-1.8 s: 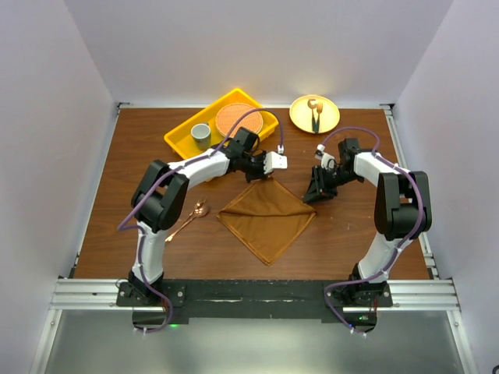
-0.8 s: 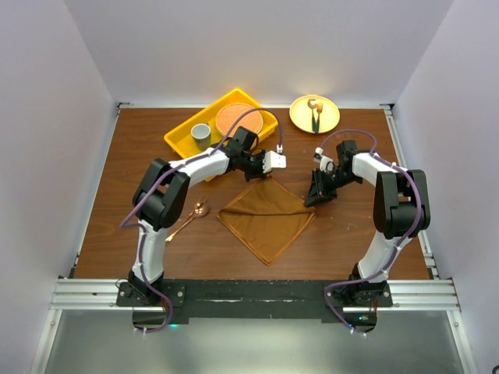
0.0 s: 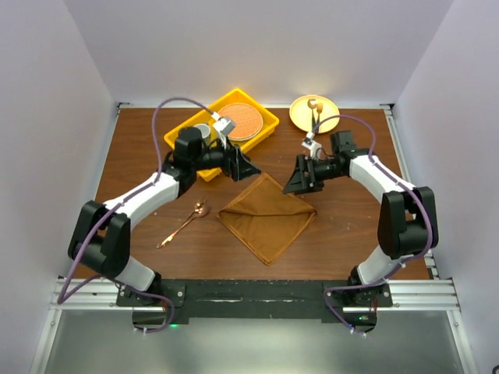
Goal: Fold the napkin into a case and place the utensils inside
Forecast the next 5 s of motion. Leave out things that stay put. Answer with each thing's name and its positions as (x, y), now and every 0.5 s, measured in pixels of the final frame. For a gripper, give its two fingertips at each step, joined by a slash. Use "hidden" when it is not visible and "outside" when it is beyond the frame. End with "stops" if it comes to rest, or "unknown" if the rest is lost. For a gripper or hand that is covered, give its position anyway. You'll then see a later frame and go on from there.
brown cloth napkin: (267, 218) (267, 218) (267, 218) (267, 218) (268, 218) (268, 217) (268, 217) (268, 217) (266, 221) (262, 225) (260, 228)
robot's left gripper: (250, 160)/(260, 170) (259, 206)/(269, 205) (254, 210)/(263, 205) (252, 210)/(260, 204) (250, 210)/(258, 204) (250, 210)/(257, 204) (260, 191)/(266, 194) (256, 168)/(264, 175) (253, 175)/(261, 183) (261, 179)/(267, 186) (269, 188)/(270, 189)
robot's right gripper: (283, 192)/(294, 193) (267, 205)/(277, 208) (267, 209)/(276, 213) (275, 208)/(283, 214) (289, 212)/(295, 219) (290, 212)/(295, 220) (293, 201)/(297, 204) (295, 187)/(302, 188) (295, 200)/(300, 199) (292, 217)/(297, 218) (290, 211)/(301, 214)

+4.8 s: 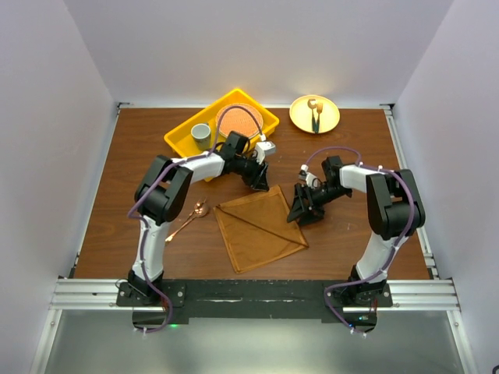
robot's left gripper: (266, 185)/(269, 189) (270, 190)/(270, 190) (272, 188)/(272, 188) (273, 186)/(273, 186) (265, 186)/(268, 192) (264, 182)/(269, 194) (266, 184)/(269, 195) (268, 185)/(271, 197) (269, 191)/(270, 195) (269, 189)/(271, 197) (271, 185)/(273, 198)
robot's right gripper: (288, 220)/(298, 225) (286, 196)/(297, 197) (276, 193)/(285, 192) (274, 193)/(280, 192) stops

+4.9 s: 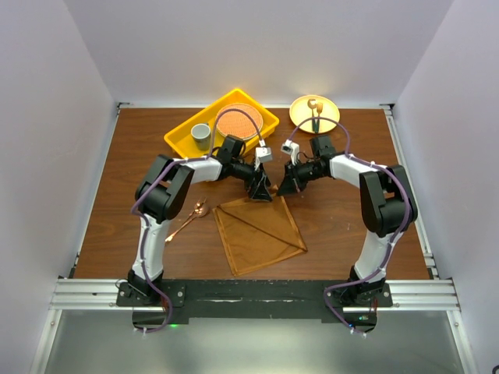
brown cloth napkin: (258, 231) (258, 231) (258, 231) (258, 231) (259, 230) (263, 226) (265, 225) (268, 221) (272, 208) (291, 141) (283, 185)
robot's left gripper: (270, 185)/(272, 199) (271, 193)/(272, 198) (271, 197)/(271, 197) (270, 198)/(270, 198) (270, 195)/(270, 198) (251, 190)/(252, 200) (242, 196)/(242, 203) (238, 198)/(238, 202) (239, 190)/(239, 190) (258, 121)/(258, 121) (246, 201)/(246, 201)
robot's right gripper: (277, 194)/(277, 194) (277, 194)/(277, 194) (275, 199)/(283, 190) (275, 197)/(281, 191) (275, 194)/(275, 194) (277, 189)/(277, 189) (278, 192)/(278, 192) (279, 188)/(279, 188) (286, 181)/(286, 181) (317, 125)/(317, 125) (300, 211)/(300, 211)

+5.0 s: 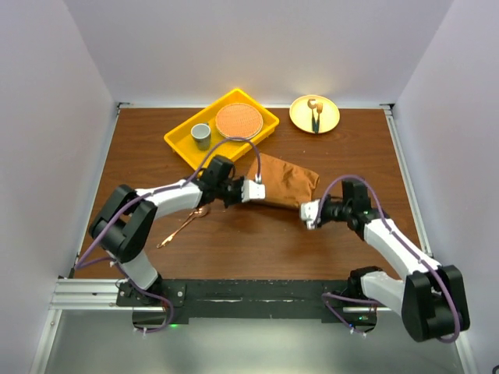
brown cloth napkin: (283, 183) (282, 199) (280, 209) (277, 210) (278, 211) (280, 214) (280, 214) (280, 215) (280, 216) (279, 219) (278, 220)
robot's left gripper: (247, 198)/(247, 198) (245, 216)/(245, 216) (245, 214)/(241, 231) (249, 206)/(249, 206) (247, 218)/(247, 218) (245, 227)/(245, 229) (239, 228)/(238, 235) (238, 229)/(238, 229) (243, 228)/(243, 228) (242, 237)/(242, 237) (241, 232)/(239, 237)
robot's right gripper: (301, 207)/(301, 207) (298, 236)/(298, 236) (309, 241)/(300, 215) (312, 192)/(318, 187) (307, 199)/(310, 199) (305, 197)/(309, 196) (302, 193)/(310, 191) (302, 195)/(311, 193) (302, 194)/(311, 192) (302, 194)/(311, 193) (304, 190)/(317, 189)

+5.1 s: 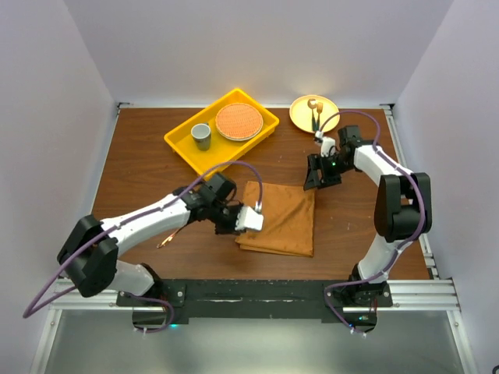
brown cloth napkin: (278, 220) (278, 220) (277, 220) (275, 221) (274, 223) (273, 225) (271, 232) stops
robot's left gripper: (241, 228)/(240, 234) (251, 196)/(253, 204) (251, 201)/(253, 207) (243, 192)/(246, 199) (229, 183)/(235, 191) (219, 179)/(227, 188) (217, 179)/(225, 188) (250, 169)/(251, 186) (267, 181)/(263, 196) (277, 189)/(272, 202) (275, 192)/(270, 202)
robot's right gripper: (305, 189)/(318, 188) (306, 187)/(315, 187) (310, 190)/(313, 191) (310, 192)/(310, 192) (304, 194)/(304, 194) (297, 209)/(297, 209) (299, 226)/(299, 226) (299, 223)/(299, 223) (302, 228)/(302, 228) stops

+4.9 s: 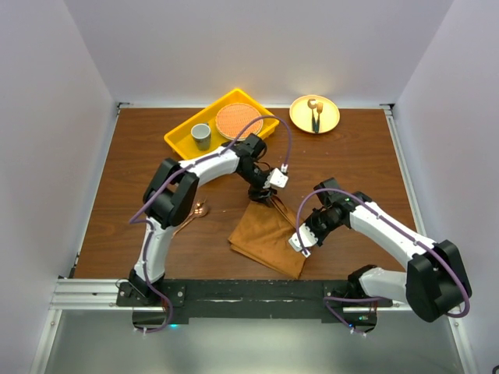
brown cloth napkin: (271, 235) (271, 235) (271, 235) (271, 235) (271, 235) (271, 235) (270, 239) (269, 243) (267, 248) stops
robot's left gripper: (276, 194)/(271, 205) (279, 177)/(277, 185) (280, 188)/(278, 195) (277, 195)/(275, 201) (280, 191)/(278, 196) (276, 197)/(276, 199) (271, 200)/(271, 200) (259, 213)/(259, 213) (257, 224)/(257, 224) stops
robot's right gripper: (303, 231)/(303, 231) (303, 231)/(303, 231) (303, 231)/(303, 231) (303, 231)/(303, 231) (303, 231)/(303, 231) (303, 231)/(303, 231) (301, 227)/(301, 227) (303, 237)/(303, 237) (303, 245)/(303, 245) (306, 241)/(299, 231) (309, 224)/(308, 209)

